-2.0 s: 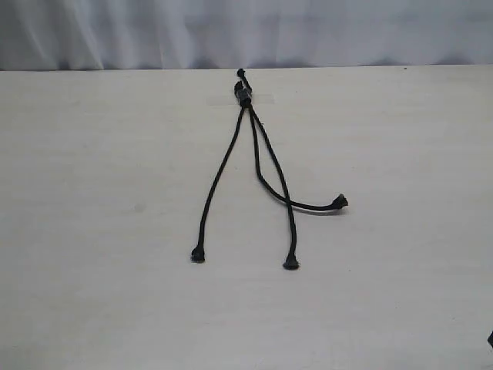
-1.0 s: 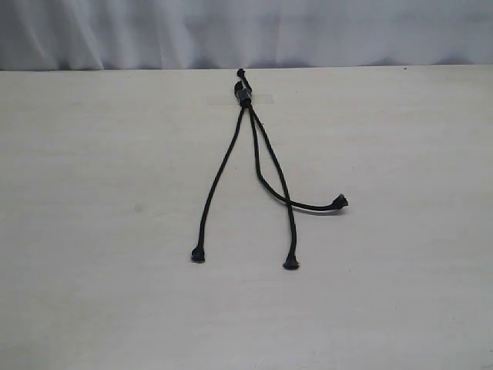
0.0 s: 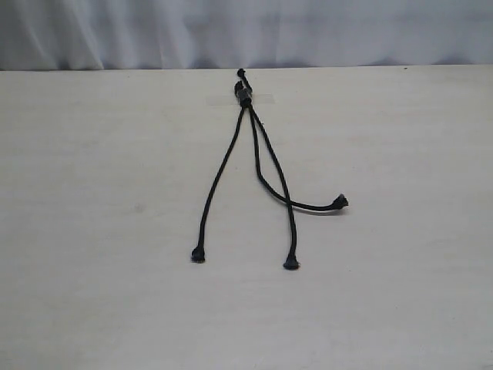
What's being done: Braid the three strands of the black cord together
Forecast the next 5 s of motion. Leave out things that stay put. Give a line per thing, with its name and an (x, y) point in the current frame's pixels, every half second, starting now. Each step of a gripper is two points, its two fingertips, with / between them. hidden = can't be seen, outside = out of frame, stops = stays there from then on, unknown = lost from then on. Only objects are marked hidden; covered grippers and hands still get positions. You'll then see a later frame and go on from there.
black three-strand cord: (260, 175) (260, 175) (260, 175) (260, 175) (257, 176) (247, 176) (238, 176) (240, 176) (248, 176) (263, 175) (269, 175)
robot's left gripper: outside outside outside (109, 208)/(109, 208) (109, 209)/(109, 209) (108, 203)/(108, 203) (104, 204)/(105, 204) (96, 171)/(96, 171) (93, 170)/(93, 170) (103, 183)/(103, 183) (193, 189)/(193, 189)
robot's right gripper: outside (472, 129)/(475, 130) (378, 169)/(381, 169) (299, 209)/(320, 197) (308, 219)/(317, 212) (232, 185)/(235, 184) (164, 210)/(197, 204) (193, 221)/(221, 211) (247, 188)/(250, 186) (319, 187)/(322, 186) (321, 173)/(350, 173)

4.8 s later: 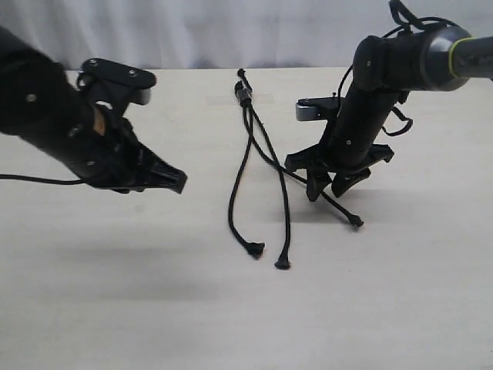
black three-strand cord: (269, 175) (269, 175) (268, 174) (264, 167) (254, 169) (250, 173) (250, 172) (252, 169) (257, 171) (258, 175) (260, 176)
robot's left gripper: (146, 186)/(146, 186) (258, 211)/(268, 217) (276, 228)/(300, 244) (274, 170)/(275, 171) (195, 215)/(197, 215) (131, 137)/(163, 138) (124, 148)/(157, 147) (171, 195)/(201, 193) (200, 221)/(217, 220) (231, 241)/(231, 241) (242, 244)/(242, 244)
robot's right gripper: (308, 199)/(334, 195) (371, 131)/(401, 140) (376, 125)/(406, 133) (373, 126)/(395, 132) (308, 133)/(336, 137) (231, 221)/(258, 207) (241, 242)/(244, 239) (288, 192)/(291, 190) (318, 222)/(320, 221) (298, 249)/(300, 249) (299, 253)/(302, 252)

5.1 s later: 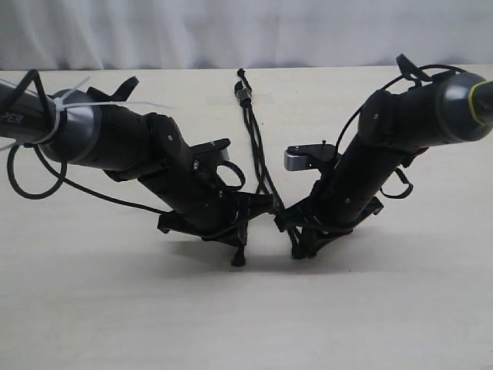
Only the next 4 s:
robot's left gripper: (247, 244)/(248, 243) (246, 245)/(263, 242) (247, 235)/(263, 233) (58, 147)/(58, 147) outside outside outside outside outside
robot's right gripper: (301, 252)/(307, 251) (306, 248)/(310, 247) (298, 232)/(322, 228) (431, 189)/(435, 188) outside outside outside outside outside

